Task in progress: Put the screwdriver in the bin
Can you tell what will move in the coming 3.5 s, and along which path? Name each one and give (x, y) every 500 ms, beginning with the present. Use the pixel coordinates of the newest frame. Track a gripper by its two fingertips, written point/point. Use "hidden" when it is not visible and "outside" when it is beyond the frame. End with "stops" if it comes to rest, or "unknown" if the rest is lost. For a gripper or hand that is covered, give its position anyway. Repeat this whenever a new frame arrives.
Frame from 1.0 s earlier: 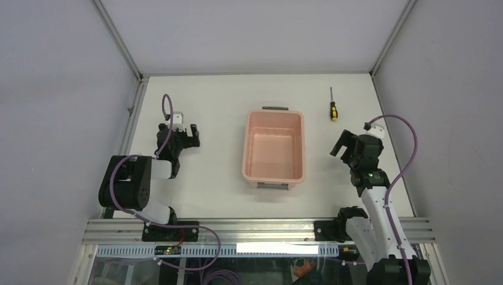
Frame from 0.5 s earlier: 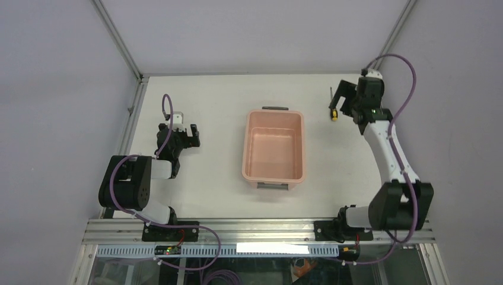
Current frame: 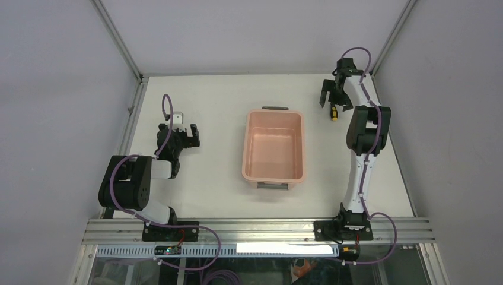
yellow and black screwdriver: (332, 105) (332, 105) (331, 100) (287, 101) (271, 153) (270, 161) stops
robot's right gripper: (324, 106)/(343, 110) (334, 112)/(335, 112) (343, 98)/(347, 99) (285, 107)/(290, 107) (271, 162)/(275, 162) (269, 170)/(274, 170) (260, 135)/(284, 132) (344, 113)/(369, 120)

